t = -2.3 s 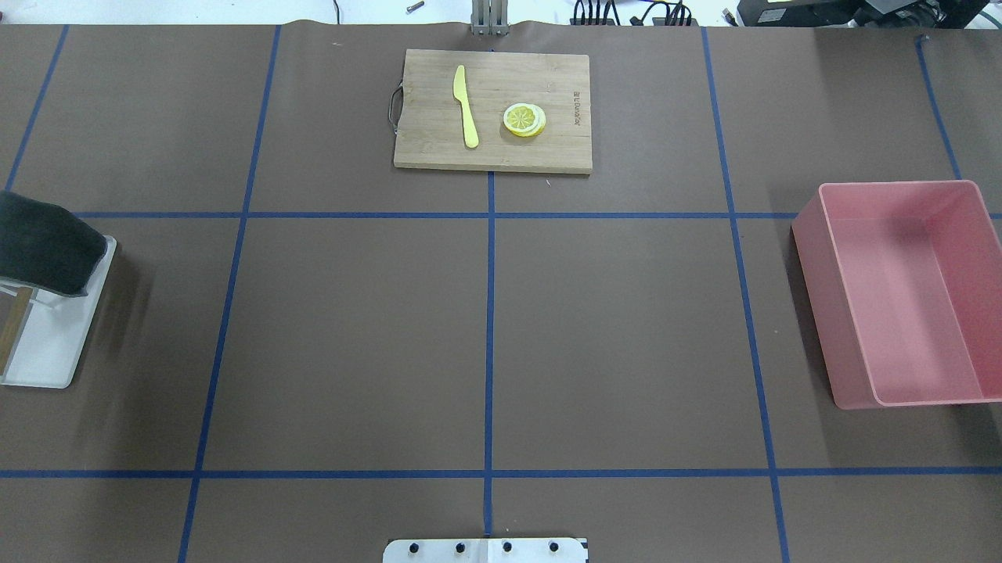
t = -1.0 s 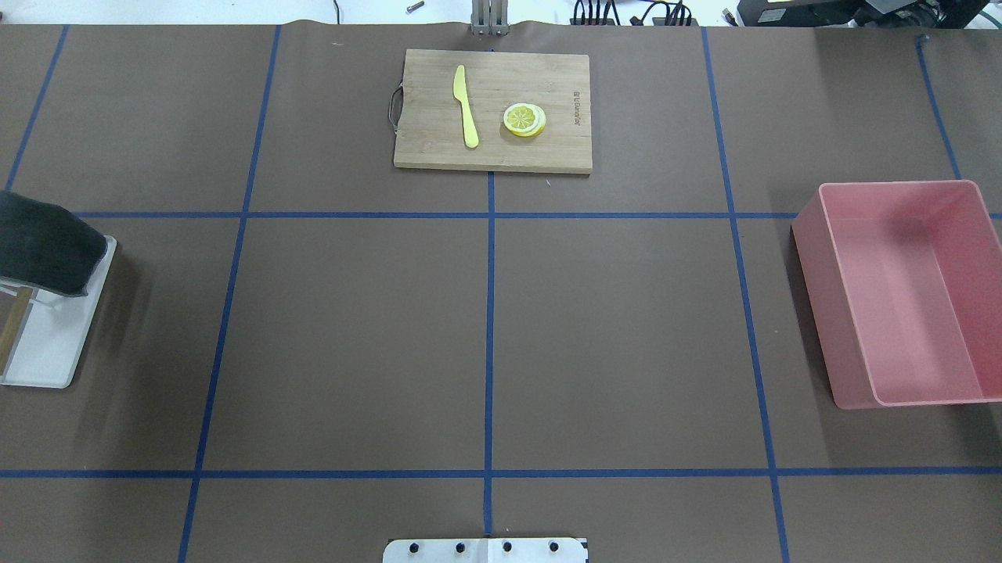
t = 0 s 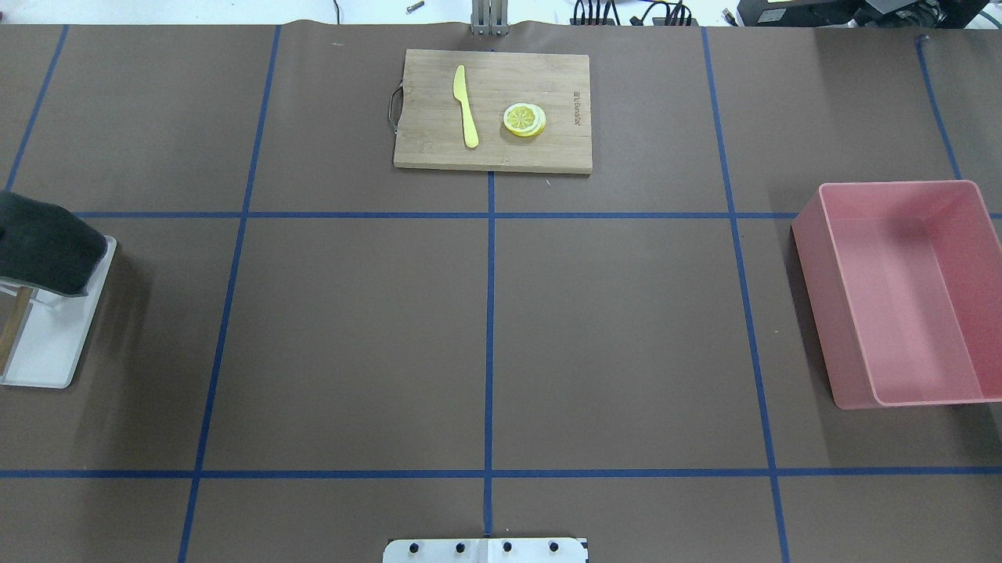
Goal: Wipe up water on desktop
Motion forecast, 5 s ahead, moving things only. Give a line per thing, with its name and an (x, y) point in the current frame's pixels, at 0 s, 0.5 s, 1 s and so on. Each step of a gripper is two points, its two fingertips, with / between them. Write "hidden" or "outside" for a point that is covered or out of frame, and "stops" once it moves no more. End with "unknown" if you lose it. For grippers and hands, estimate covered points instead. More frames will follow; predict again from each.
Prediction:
dark grey cloth: (42, 242) (44, 241) (45, 241) (48, 241) (43, 224) (40, 179) (42, 134) (62, 99) (124, 81) (240, 94) (347, 130)
robot's left gripper: outside outside outside outside outside outside outside (12, 73)/(14, 72) (93, 51)/(95, 49) (210, 55)/(212, 53) (341, 102)/(343, 100)
robot's right gripper: outside outside outside outside outside outside outside outside (940, 164)/(985, 143) (900, 169)/(943, 143) (844, 180)/(884, 148)

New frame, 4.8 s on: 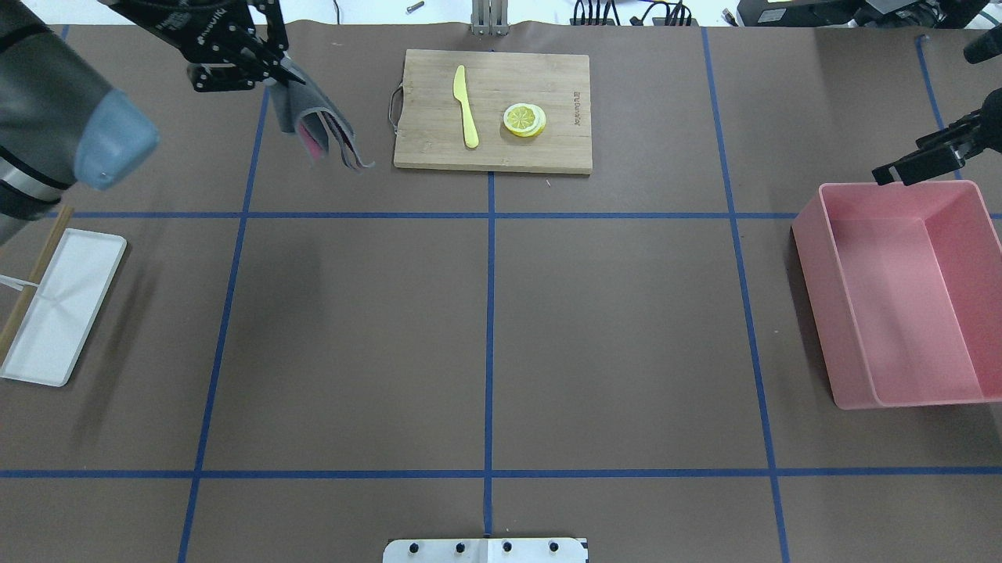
dark grey cloth: (315, 116) (385, 142) (430, 140) (476, 164) (504, 189) (514, 200) (518, 208) (518, 214) (518, 219) stops
robot's left gripper: (295, 85)/(296, 83) (374, 108)/(375, 106) (414, 107)/(415, 104) (462, 131)/(463, 129) (498, 157)/(500, 155) (508, 166)/(509, 164) (508, 178)/(509, 176) (508, 181)/(510, 179) (510, 191)/(512, 189) stops
robot's right gripper: (877, 176)/(918, 147) (765, 188)/(806, 150) (638, 216)/(682, 175) (578, 242)/(620, 195) (554, 257)/(596, 208) (528, 270)/(571, 219) (522, 263)/(565, 214) (526, 253)/(554, 221) (531, 246)/(550, 225) (530, 243)/(545, 227) (537, 236)/(538, 235)

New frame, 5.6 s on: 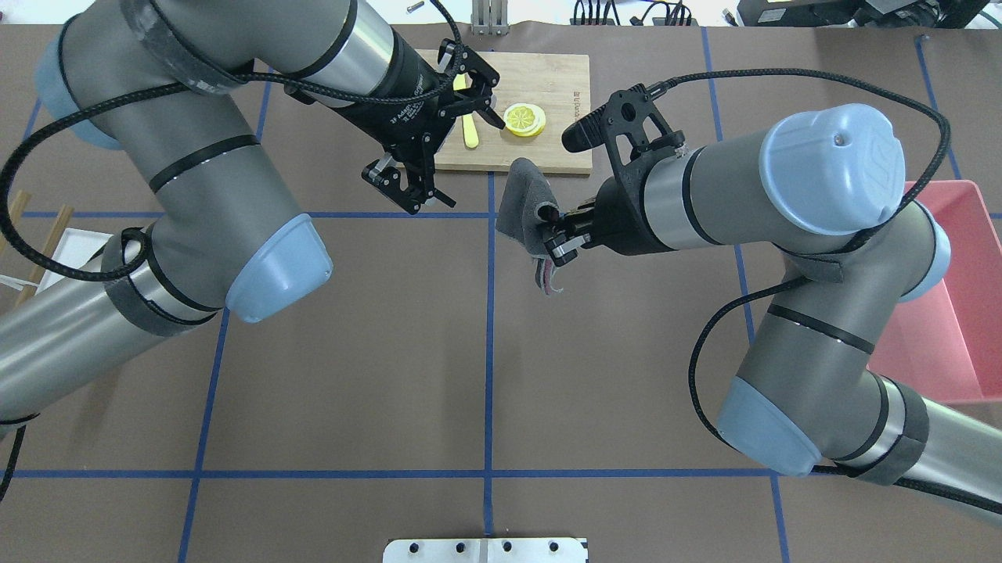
dark grey cloth: (531, 216) (599, 218) (668, 220) (715, 233) (703, 272) (688, 308) (656, 340) (602, 366) (563, 363) (578, 357) (604, 340)
robot's left gripper: (451, 197)/(494, 129) (335, 141)/(384, 72) (241, 132)/(296, 74) (211, 129)/(267, 74) (188, 134)/(246, 85) (183, 134)/(241, 88) (177, 128)/(236, 83) (160, 113)/(220, 67) stops
robot's right gripper: (544, 234)/(546, 232) (608, 226)/(610, 225) (713, 216)/(715, 215) (735, 229)/(737, 228) (713, 271)/(715, 270) (687, 311)/(688, 310) (641, 339)/(642, 338) (588, 368)/(589, 367) (555, 367)/(557, 366) (591, 353)/(593, 352) (626, 338)/(627, 338)

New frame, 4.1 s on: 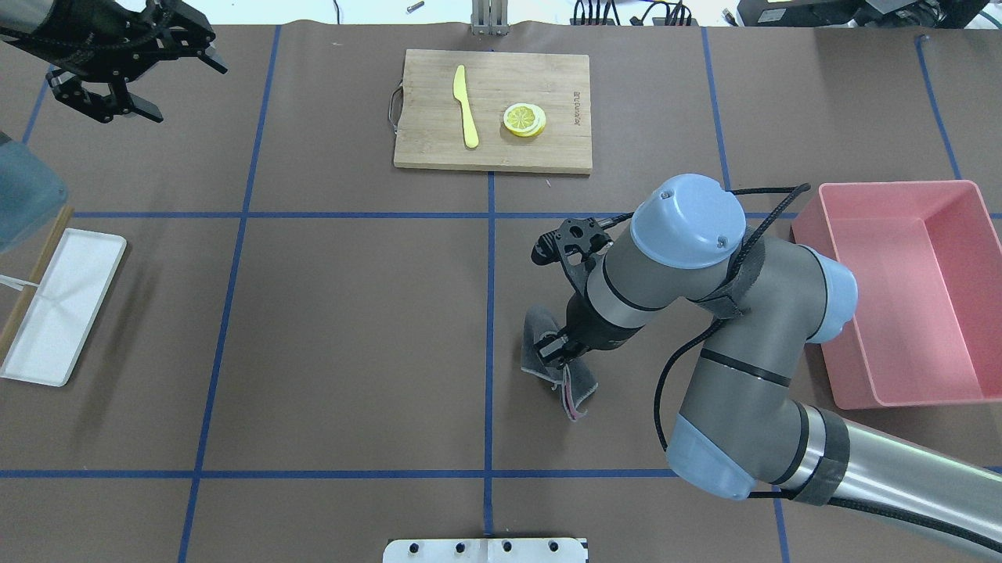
dark grey cloth: (557, 361) (583, 356) (609, 335) (635, 314) (661, 292) (693, 267) (719, 249) (700, 262) (647, 305) (626, 301) (674, 230)
robot's right gripper: (559, 363)/(560, 362) (598, 351)/(600, 350) (632, 335)/(633, 334) (660, 307)/(662, 306) (691, 279)/(693, 279) (720, 257)/(721, 257) (757, 233)/(758, 233) (723, 259)/(724, 258) (665, 299)/(666, 299) (628, 328)/(630, 328) (672, 233)/(674, 233)

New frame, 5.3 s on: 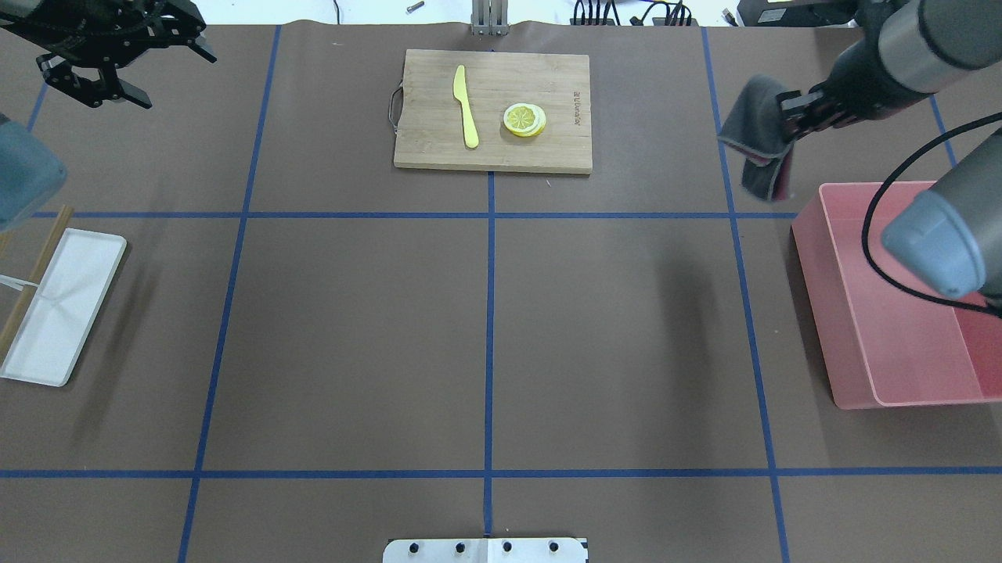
dark grey cloth: (759, 136) (915, 127) (933, 169) (857, 264) stops
robot's left gripper: (149, 100)/(209, 59) (147, 101)/(207, 59) (147, 102)/(207, 60) (146, 101)/(207, 61) (73, 85)/(141, 66) outside outside outside outside outside outside
robot's right gripper: (780, 141)/(782, 141) (955, 123)/(957, 123) (968, 156)/(970, 156) (947, 200)/(980, 196) (962, 180)/outside outside outside outside outside outside outside

